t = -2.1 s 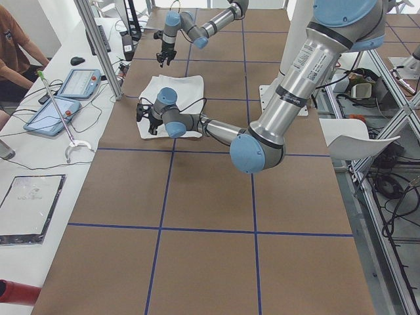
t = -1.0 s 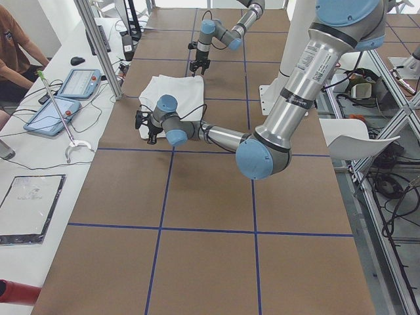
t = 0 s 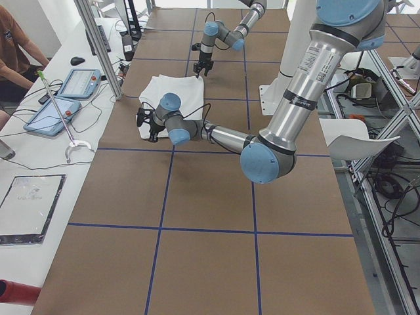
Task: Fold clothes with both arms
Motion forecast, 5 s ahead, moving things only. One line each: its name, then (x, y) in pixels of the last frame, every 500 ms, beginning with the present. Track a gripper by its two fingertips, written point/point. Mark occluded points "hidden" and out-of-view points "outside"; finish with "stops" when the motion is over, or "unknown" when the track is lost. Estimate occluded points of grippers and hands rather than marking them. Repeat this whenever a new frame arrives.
white T-shirt: (173, 106) (175, 105) (177, 104) (188, 99) (209, 91) (228, 84) (228, 84) (228, 84) (223, 87) (215, 92) (208, 97)
robot's left gripper: (150, 141)/(151, 132) (151, 142)/(152, 134) (151, 142)/(152, 133) (158, 131)/(159, 123) (183, 109)/(183, 99) (213, 107)/(210, 96) (224, 115)/(221, 105) (227, 119)/(224, 110) (226, 118)/(225, 114) (211, 116)/(211, 116) (175, 116)/(175, 116)
robot's right gripper: (198, 78)/(205, 76) (200, 79)/(202, 78) (201, 74)/(201, 74) (231, 66)/(231, 66) (268, 65)/(268, 65) (255, 60)/(263, 55) (221, 54)/(233, 51) (213, 56)/(225, 53) stops

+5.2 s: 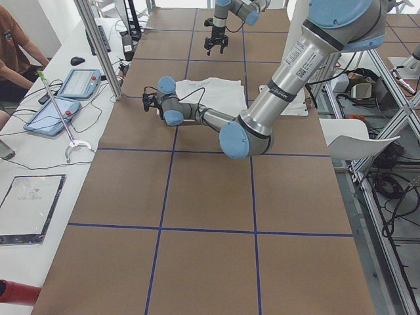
robot's left gripper: (162, 115)/(162, 115) (154, 117)/(153, 111) (156, 120)/(156, 112) (158, 121)/(157, 114) (159, 122)/(158, 114) (159, 122)/(158, 114) (159, 121)/(159, 113) (161, 119)/(160, 111) (174, 113)/(172, 105) (212, 112)/(209, 104) (237, 115)/(232, 107)
robot's right gripper: (209, 56)/(221, 54) (212, 64)/(223, 61) (226, 79)/(237, 76) (233, 86)/(243, 83) (233, 89)/(243, 85) (233, 90)/(244, 87) (236, 91)/(241, 89) (238, 89)/(238, 89) (238, 87)/(238, 87) stops

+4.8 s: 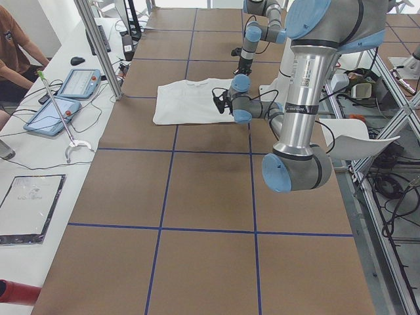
white T-shirt: (199, 102) (199, 102) (199, 102) (199, 102) (199, 102) (203, 99) (207, 96) (204, 95) (199, 96) (195, 97) (194, 97)
robot's left gripper: (230, 113)/(225, 105) (243, 117)/(238, 110) (245, 120)/(241, 113) (244, 120)/(242, 117) (244, 118)/(244, 118) (246, 105)/(246, 105) (250, 90)/(250, 90) (227, 87)/(227, 87) (200, 90)/(200, 90) (187, 95)/(187, 95) (178, 104)/(178, 102)
robot's right gripper: (239, 84)/(239, 84) (239, 84)/(240, 84) (240, 83)/(240, 83) (240, 83)/(240, 83) (240, 83)/(240, 83) (247, 79)/(247, 79) (247, 67)/(247, 67) (223, 61)/(223, 61) (200, 65)/(200, 65) (182, 72)/(182, 72) (177, 77)/(177, 77)

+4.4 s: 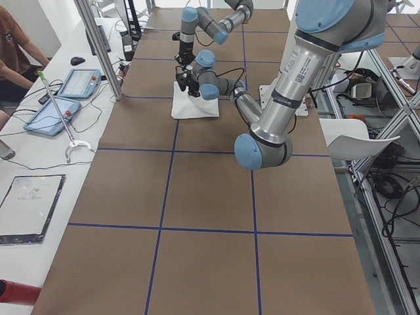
robot's left gripper: (189, 94)/(189, 94) (181, 101)/(181, 101) (164, 115)/(162, 107) (157, 119)/(156, 110) (156, 136)/(158, 127) (144, 176)/(151, 166) (149, 206)/(158, 192) (157, 211)/(166, 194) (159, 206)/(168, 186) stops
robot's right gripper: (184, 71)/(184, 71) (178, 76)/(178, 76) (167, 72)/(174, 70) (164, 61)/(174, 56) (172, 34)/(179, 30) (188, 11)/(190, 6) (198, 2)/outside (200, 4)/outside stops

